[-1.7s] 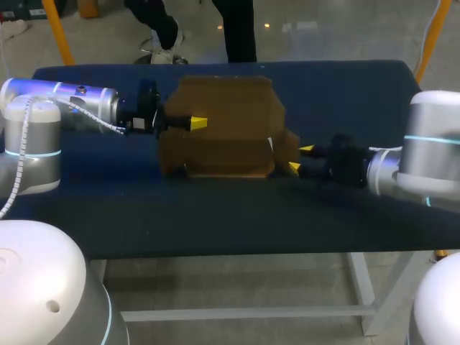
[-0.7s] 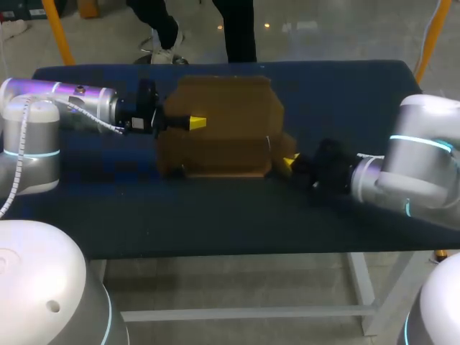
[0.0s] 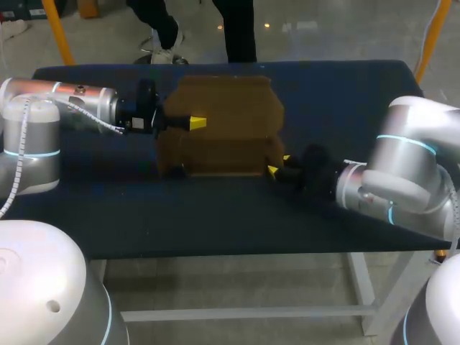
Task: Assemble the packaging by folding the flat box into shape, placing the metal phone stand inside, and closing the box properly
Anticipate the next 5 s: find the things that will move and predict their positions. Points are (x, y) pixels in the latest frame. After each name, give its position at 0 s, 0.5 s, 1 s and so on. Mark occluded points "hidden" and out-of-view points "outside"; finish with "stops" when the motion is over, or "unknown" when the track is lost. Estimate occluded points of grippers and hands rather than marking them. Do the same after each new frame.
robot's right gripper: (279, 164) (271, 167) (265, 169) (271, 175) (285, 184) (295, 171) (292, 162) (276, 158) (271, 158) stops

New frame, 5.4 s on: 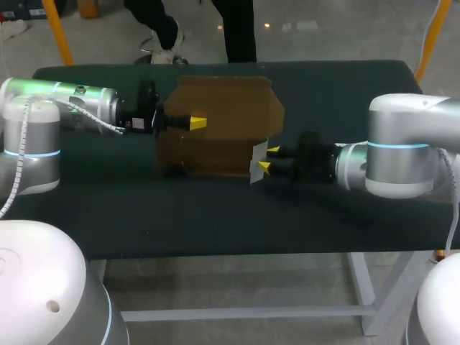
cardboard box: (221, 127) (221, 127) (221, 127) (221, 127) (221, 127) (220, 127) (220, 126) (219, 133) (227, 144) (239, 152) (248, 149)
robot's left gripper: (200, 120) (200, 120) (200, 120) (200, 120) (200, 120) (200, 120) (200, 120) (193, 116) (174, 120) (159, 118) (152, 126)
robot's right gripper: (269, 158) (267, 158) (266, 158) (266, 157) (266, 155) (265, 153) (266, 151) (263, 151) (267, 150) (274, 147) (276, 145)

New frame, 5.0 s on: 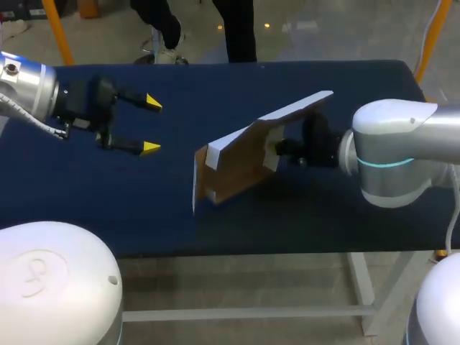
cardboard box: (248, 149) (252, 140) (245, 127) (241, 119) (237, 116) (232, 121) (232, 130) (233, 137) (236, 142) (239, 147) (238, 149)
robot's left gripper: (152, 126) (143, 124) (142, 124) (140, 129) (145, 131) (146, 129) (146, 130) (146, 140) (148, 144) stops
robot's right gripper: (276, 145) (273, 141) (271, 141) (274, 143) (279, 150) (280, 152) (282, 166) (283, 171) (285, 174) (288, 179) (289, 180)

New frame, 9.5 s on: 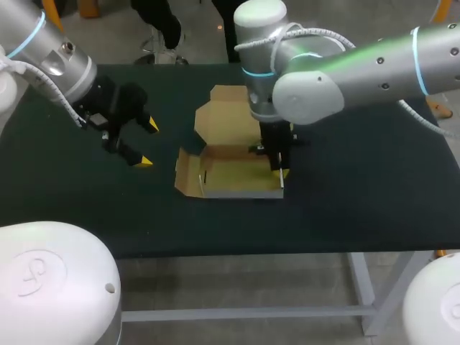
robot's left gripper: (148, 144) (148, 144) (148, 144) (148, 144) (155, 152) (164, 156) (158, 154) (160, 163) (166, 165) (179, 171) (185, 175)

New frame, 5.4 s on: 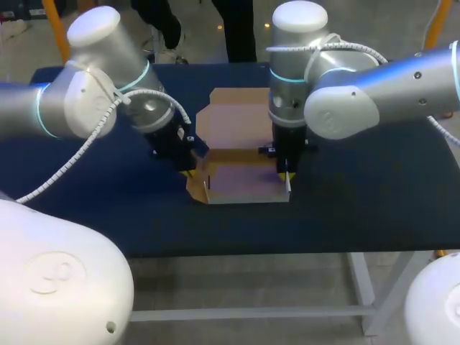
robot's left gripper: (190, 171) (199, 167) (199, 165) (168, 165) (158, 173) (166, 181) (171, 186) (178, 183) (186, 179) (189, 175) (195, 175)

